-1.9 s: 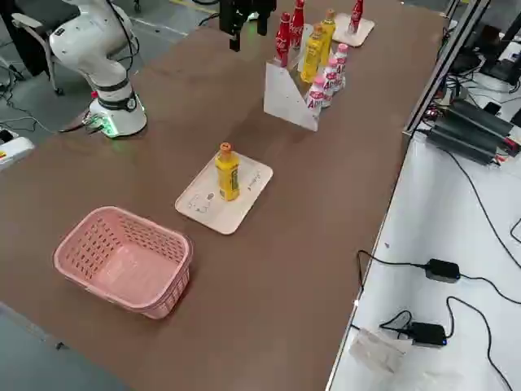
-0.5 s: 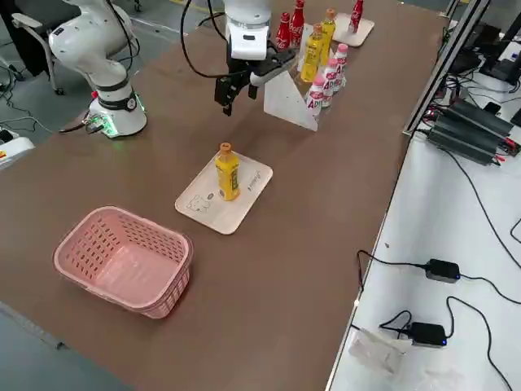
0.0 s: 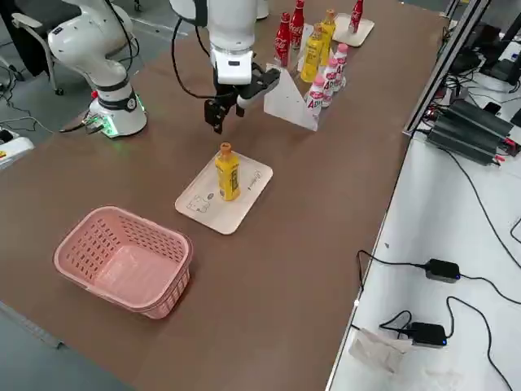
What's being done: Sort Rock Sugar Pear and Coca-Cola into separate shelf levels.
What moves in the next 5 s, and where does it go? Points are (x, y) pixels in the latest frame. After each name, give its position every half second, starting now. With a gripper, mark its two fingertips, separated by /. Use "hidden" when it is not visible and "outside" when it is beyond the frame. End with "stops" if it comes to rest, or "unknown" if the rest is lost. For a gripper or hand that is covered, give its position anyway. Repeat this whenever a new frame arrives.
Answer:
yellow pear drink bottle: (228, 173) (228, 173) (228, 173) (228, 173) (228, 173) (228, 173) (228, 173) (228, 173) (228, 173) (234, 163) (247, 140)
red Coca-Cola bottle: (357, 14) (357, 14) (357, 14) (357, 14) hidden hidden hidden (323, 0) (320, 2) (319, 4) (320, 8)
robot's left gripper: (375, 1)/outside (371, 3)/outside (369, 5)/(371, 1) (371, 4)/(372, 1) outside outside outside outside outside outside outside
robot's right gripper: (219, 132)/(240, 117) (217, 137)/(237, 121) (214, 140)/(234, 124) (214, 149)/(234, 133) (215, 154)/(235, 139) (215, 154)/(233, 140) (216, 156)/(233, 143) (219, 155)/(232, 144) (221, 153)/(229, 147) (223, 153)/(230, 147) (239, 125)/(245, 118)

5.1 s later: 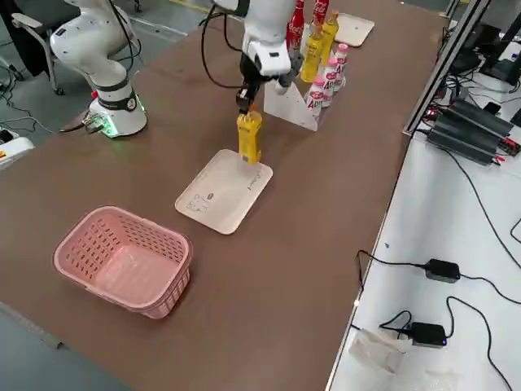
yellow pear drink bottle: (250, 135) (278, 77) (290, 61) (300, 47) (300, 42) (300, 44) (301, 50) (302, 57) (302, 64) (302, 70) (303, 71)
red Coca-Cola bottle: (321, 9) (317, 11) (315, 10) (313, 10) (311, 10) (310, 11) (311, 12) (312, 14) stops
robot's left gripper: outside outside outside outside outside outside outside outside outside (324, 2)/outside (324, 2)/outside
robot's right gripper: (244, 112)/(249, 105) (272, 48)/(275, 41) (288, 26)/(291, 20) (298, 18)/(302, 13) (300, 10)/(303, 4) (299, 20)/(303, 14) (298, 26)/(302, 21) (300, 32)/(305, 26) (301, 42)/(306, 37) (301, 49)/(305, 44) (301, 52)/(306, 47)

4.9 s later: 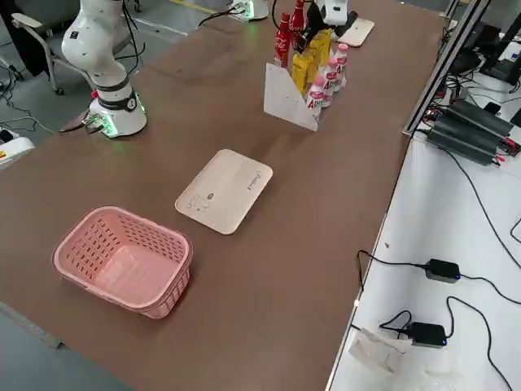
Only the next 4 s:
robot's left gripper: (324, 2)/outside (324, 2)/outside outside outside outside outside outside stops
robot's right gripper: (301, 52)/(306, 46) (301, 50)/(311, 41) (302, 49)/(317, 34) (309, 47)/(321, 30) (299, 74)/(310, 55) (260, 49)/(278, 33) (250, 37)/(270, 22) (256, 48)/(275, 32) (256, 46)/(275, 31)

